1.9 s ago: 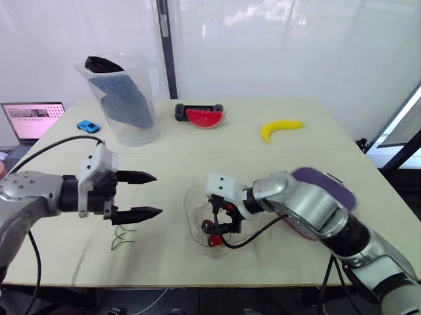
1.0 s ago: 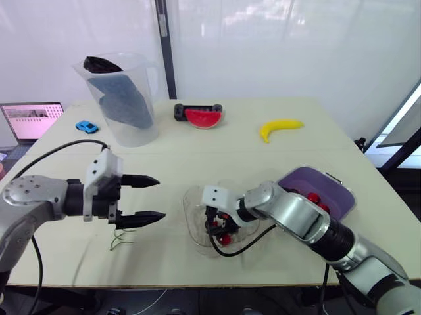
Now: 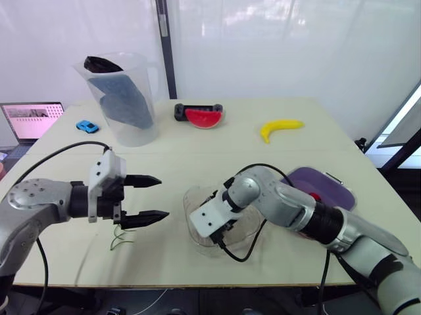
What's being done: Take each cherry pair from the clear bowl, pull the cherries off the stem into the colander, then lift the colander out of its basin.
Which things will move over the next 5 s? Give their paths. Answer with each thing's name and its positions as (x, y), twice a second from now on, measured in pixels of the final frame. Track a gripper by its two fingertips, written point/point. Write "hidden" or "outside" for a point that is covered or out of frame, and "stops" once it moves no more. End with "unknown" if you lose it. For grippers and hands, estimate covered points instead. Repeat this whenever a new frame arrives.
red cherry: hidden (217, 223) (217, 221) (216, 219) (224, 216) (209, 160) (205, 150) (205, 146) (211, 141) (210, 142) (205, 144)
red cherry: hidden (202, 220) (202, 219) (202, 218) (208, 218) (188, 161) (190, 158) (190, 154) (196, 145) (195, 145) (190, 148)
green cherry stem: hidden (214, 211) (215, 209) (215, 207) (220, 205) (204, 146) (201, 140) (201, 137) (211, 131) (209, 132) (205, 133)
left gripper: (162, 182)/(169, 213) (166, 179)/(173, 210) (167, 177)/(174, 208) (168, 175)/(174, 206) (168, 175)/(175, 205) (172, 138)/(182, 158) (188, 125)/(200, 141) (198, 116)/(214, 132) (198, 110)/(217, 125) (202, 113)/(217, 124) (207, 119)/(217, 126)
right gripper: (209, 205)/(220, 226) (216, 207)/(221, 224) (216, 209)/(217, 224) (216, 211)/(214, 224) (227, 210)/(222, 220) (214, 154)/(213, 167) (209, 143)/(210, 155) (211, 140)/(209, 151) (218, 138)/(213, 148) (216, 138)/(211, 149) (211, 140)/(207, 151)

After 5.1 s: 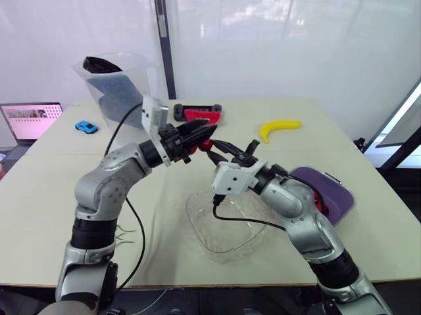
red cherry: (205, 144) (204, 145) (204, 155) (203, 165) (207, 173) (206, 175) (212, 186) (233, 190) (303, 163) (306, 186) (303, 186)
red cherry: (189, 148) (189, 148) (187, 157) (184, 166) (188, 175) (188, 176) (191, 179) (193, 180) (185, 175) (184, 177) (201, 169)
green cherry stem: (204, 134) (203, 135) (202, 144) (201, 153) (206, 161) (206, 162) (208, 167) (209, 169) (201, 166) (200, 167) (216, 156)
left gripper: (209, 120)/(217, 126) (212, 121)/(213, 124) (212, 131)/(213, 134) (212, 141)/(214, 143) (218, 150)/(219, 152) (218, 151)/(220, 153) (221, 154)/(222, 157) (223, 155)/(224, 157) (215, 153)/(216, 155) (213, 155)/(214, 157) (230, 139)/(231, 142)
right gripper: (210, 140)/(207, 151) (210, 140)/(205, 152) (214, 148)/(210, 166) (219, 155)/(214, 181) (211, 166)/(201, 190) (209, 168)/(197, 182) (213, 179)/(203, 190) (232, 183)/(225, 194) (303, 157)/(295, 167) (307, 170)/(294, 189) (259, 143)/(254, 165)

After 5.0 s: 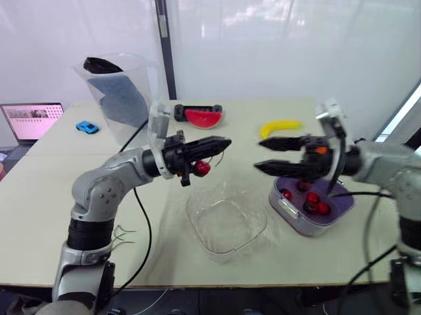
red cherry: (201, 169) (207, 168) (210, 170) (214, 177) (237, 183) (300, 156) (304, 206) stops
green cherry stem: (216, 156) (222, 156) (225, 157) (228, 160) (224, 160) (209, 164) (200, 172) (193, 176) (113, 221) (112, 249) (113, 246)
left gripper: (230, 139)/(231, 142) (236, 138)/(237, 140) (239, 140)/(241, 142) (242, 144)/(243, 146) (241, 142)/(242, 144) (226, 148)/(227, 150) (217, 157)/(218, 159) (211, 161)/(212, 164) (130, 203)/(132, 205) (125, 234)/(126, 236) (140, 203)/(140, 217)
right gripper: (259, 143)/(254, 165) (216, 161)/(209, 178) (210, 164)/(201, 175) (213, 169)/(206, 180) (237, 175)/(229, 187) (299, 149)/(293, 159) (302, 190)/(296, 202) (287, 145)/(282, 173) (229, 157)/(232, 187) (230, 163)/(232, 192) (255, 167)/(254, 196)

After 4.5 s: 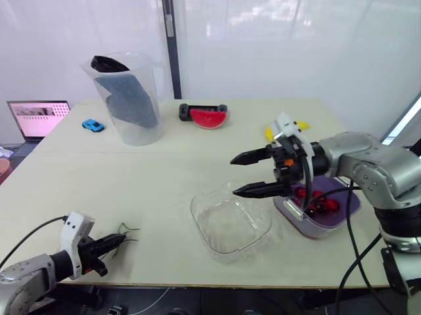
red cherry: (301, 192) (301, 192) (301, 192) (301, 192) (301, 192) (301, 192) (301, 192) (300, 192) (310, 171) (314, 167) (314, 173)
red cherry: (307, 207) (307, 207) (307, 207) (305, 207) (305, 207) (305, 207) hidden hidden (317, 174) (318, 177) (318, 183)
purple colander: (316, 199) (316, 199) (316, 199) (316, 199) (316, 199) (316, 199) (317, 199) (317, 194) (331, 174) (336, 170) (335, 179)
left gripper: (125, 234)/(126, 236) (140, 203)/(140, 217) (156, 171)/(154, 198) (194, 152)/(188, 182) (210, 146)/(203, 174) (201, 152)/(201, 180) (198, 157)/(198, 186) (197, 158)/(198, 186) (202, 160)/(203, 188) stops
right gripper: (230, 163)/(232, 192) (255, 167)/(254, 196) (279, 170)/(276, 199) (335, 185)/(319, 210) (362, 208)/(338, 232) (305, 210)/(289, 226) (294, 203)/(285, 214) (295, 201)/(288, 209) (307, 188)/(300, 195) (312, 186)/(305, 193) (312, 191)/(305, 198)

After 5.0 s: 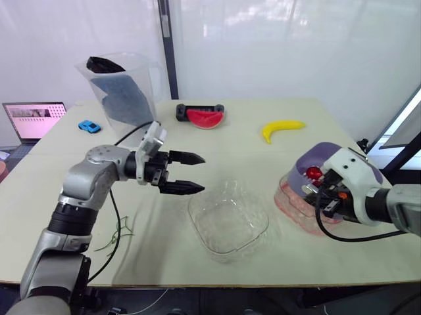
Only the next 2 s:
red cherry: (314, 173) (284, 161) (254, 148) (242, 150) (242, 160)
red cherry: (318, 183) (290, 167) (262, 151) (250, 151) (250, 162)
purple colander: (335, 179) (298, 162) (261, 145) (247, 145) (247, 156)
left gripper: (205, 161)/(205, 188) (183, 169)/(189, 195) (161, 177)/(172, 203) (150, 178)/(164, 202) (145, 174)/(161, 197)
right gripper: (312, 191)/(305, 198) (285, 176)/(279, 183) (258, 161)/(253, 168) (248, 151)/(243, 163) (250, 144)/(245, 165)

